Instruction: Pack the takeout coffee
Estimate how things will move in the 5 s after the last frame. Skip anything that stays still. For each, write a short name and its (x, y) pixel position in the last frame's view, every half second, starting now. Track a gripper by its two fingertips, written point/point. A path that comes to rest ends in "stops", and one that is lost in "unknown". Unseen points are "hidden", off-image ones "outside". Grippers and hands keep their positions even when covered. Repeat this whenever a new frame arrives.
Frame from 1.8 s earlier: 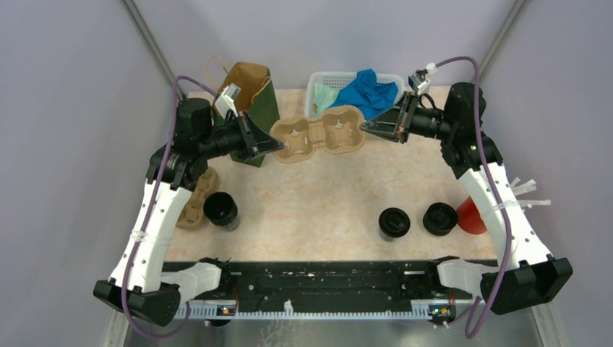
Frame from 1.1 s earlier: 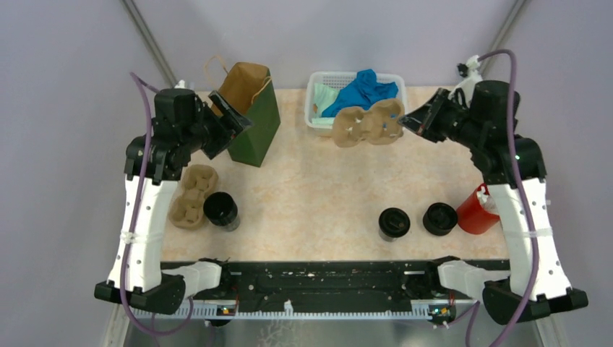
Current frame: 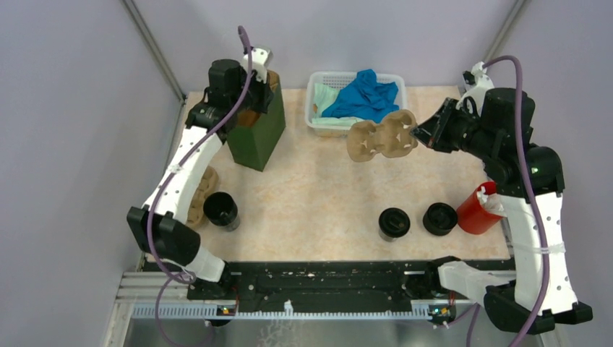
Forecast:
green paper bag: (255, 120) (306, 198) (309, 181) (311, 154) (312, 152) (312, 151) (312, 151) (313, 152) (315, 152) (320, 153) (324, 158)
brown cardboard cup carrier: (382, 136) (381, 144) (386, 131) (380, 128) (365, 127) (359, 109) (358, 109) (359, 111) (355, 118) (346, 131) (335, 138)
robot's left gripper: (273, 94)/(273, 94) (284, 143)/(284, 143) (301, 118)/(301, 118) (304, 147)/(315, 159) (269, 124)/(292, 124) (257, 130)/(268, 125) (268, 122)/(275, 120) (276, 123)/(281, 122) (280, 118)/(280, 118) (282, 124)/(282, 124) (285, 131)/(285, 131)
robot's right gripper: (413, 130)/(413, 130) (414, 135)/(414, 135) (419, 122)/(419, 122) (417, 120)/(418, 120) (403, 117)/(404, 117) (395, 97)/(395, 97) (394, 97)/(394, 97) (394, 99)/(394, 99) (392, 100)/(393, 100) (380, 118)/(380, 118) (364, 123)/(364, 124)

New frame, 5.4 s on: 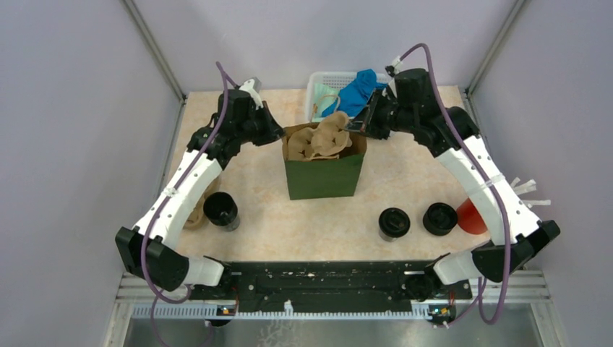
green paper bag: (325, 160) (324, 159) (323, 159) (325, 160) (326, 161) (332, 168) (338, 172) (335, 171) (332, 161) (323, 139) (323, 131)
brown cardboard cup carrier: (320, 140) (319, 147) (319, 151) (324, 161) hidden hidden (338, 181) (337, 180) (333, 172) (323, 152) (324, 144)
robot's left gripper: (285, 132)/(285, 132) (284, 135)/(284, 135) (284, 134)/(284, 134) (283, 136)/(283, 136) (286, 139)/(286, 139) (293, 159)/(294, 158) (275, 151)/(294, 142) (293, 133)/(308, 124) (309, 126)/(315, 120) (315, 92)/(315, 92) (305, 59)/(305, 59)
robot's right gripper: (346, 127)/(346, 127) (339, 136)/(339, 136) (338, 135)/(338, 136) (348, 130)/(371, 137) (359, 141)/(385, 145) (341, 132)/(360, 145) (356, 130)/(383, 141) (349, 155)/(369, 174) (339, 141)/(350, 156) (342, 128)/(342, 128) (344, 102)/(344, 102)

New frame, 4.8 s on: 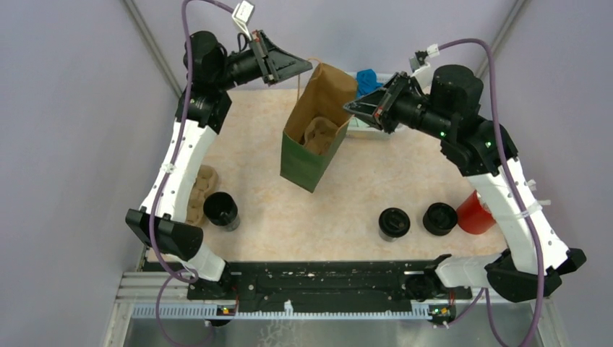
green paper bag: (318, 127) (313, 143) (300, 159) (305, 161) (303, 161) stops
brown cardboard cup carrier: (317, 140) (327, 146) hidden (305, 172) stops
robot's left gripper: (310, 63)/(310, 63) (297, 107)/(301, 103) (274, 116)/(291, 110) (261, 157)/(280, 139) (260, 174)/(276, 149) (262, 174)/(278, 150) (263, 176)/(279, 152) (264, 176)/(280, 152) (264, 176)/(280, 153) (263, 177)/(280, 154) (262, 183)/(279, 159)
robot's right gripper: (344, 106)/(344, 106) (342, 138)/(348, 144) (349, 147)/(369, 159) (356, 155)/(384, 161) (378, 208)/(410, 204) (382, 224)/(412, 221) stops

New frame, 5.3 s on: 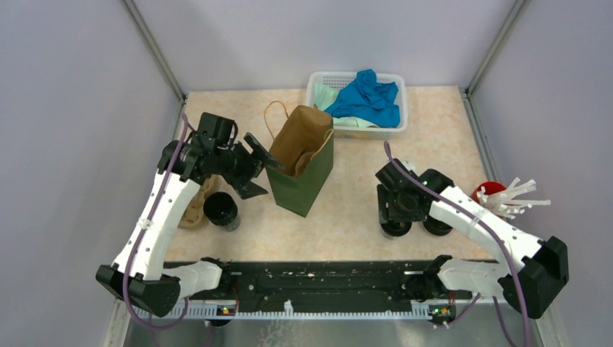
green paper bag: (300, 160) (301, 161) (301, 162) (305, 165) (310, 169) (315, 174) stops
black lidded coffee cup: (396, 221) (396, 218) (396, 216) (384, 206) (364, 194) (344, 181) (336, 188) hidden hidden hidden hidden
robot's left gripper: (267, 190)/(283, 168) (280, 191)/(293, 169) (282, 187)/(286, 180) (288, 172)/(288, 172) (287, 177)/(287, 177) (280, 180)/(280, 180) (279, 180)/(279, 180) (279, 181)/(279, 181) (277, 182)/(277, 182) (279, 186)/(279, 186) (281, 189)/(281, 189)
robot's right gripper: (386, 220)/(408, 219) (386, 215)/(409, 214) (386, 213)/(408, 211) (384, 191)/(406, 185) (380, 178)/(400, 163) (353, 185)/(366, 164) (342, 199)/(355, 175) (330, 198)/(334, 171) (321, 199)/(322, 174) (321, 200)/(322, 176) (322, 192)/(323, 170)

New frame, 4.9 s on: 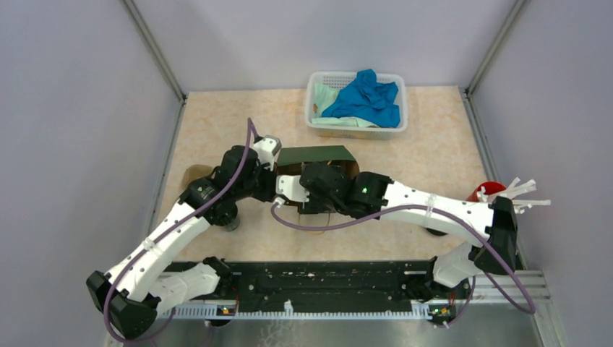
robot's right gripper: (321, 194)/(323, 171) (321, 198)/(321, 175) (321, 196)/(319, 174) (321, 195)/(319, 174) (330, 192)/(335, 168) (346, 203)/(354, 178) (317, 212)/(322, 185) (315, 193)/(320, 167) (329, 194)/(326, 171) (314, 196)/(309, 174) (331, 192)/(327, 171)

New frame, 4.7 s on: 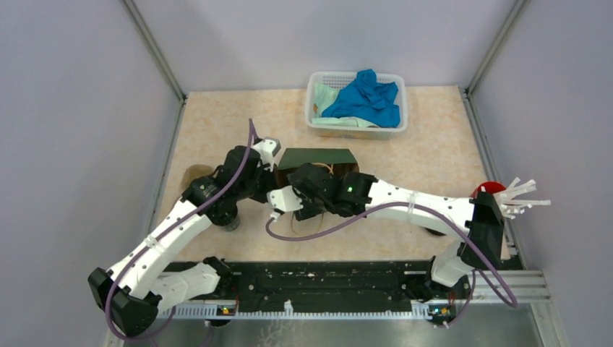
robot's right gripper: (316, 195)/(312, 173) (330, 190)/(327, 169) (328, 180)/(326, 159) (325, 181)/(322, 160) (326, 171)/(324, 151) (322, 175)/(319, 155) (322, 173)/(319, 153) (321, 167)/(318, 147) (318, 171)/(315, 151) (319, 180)/(316, 161) (313, 177)/(311, 157)

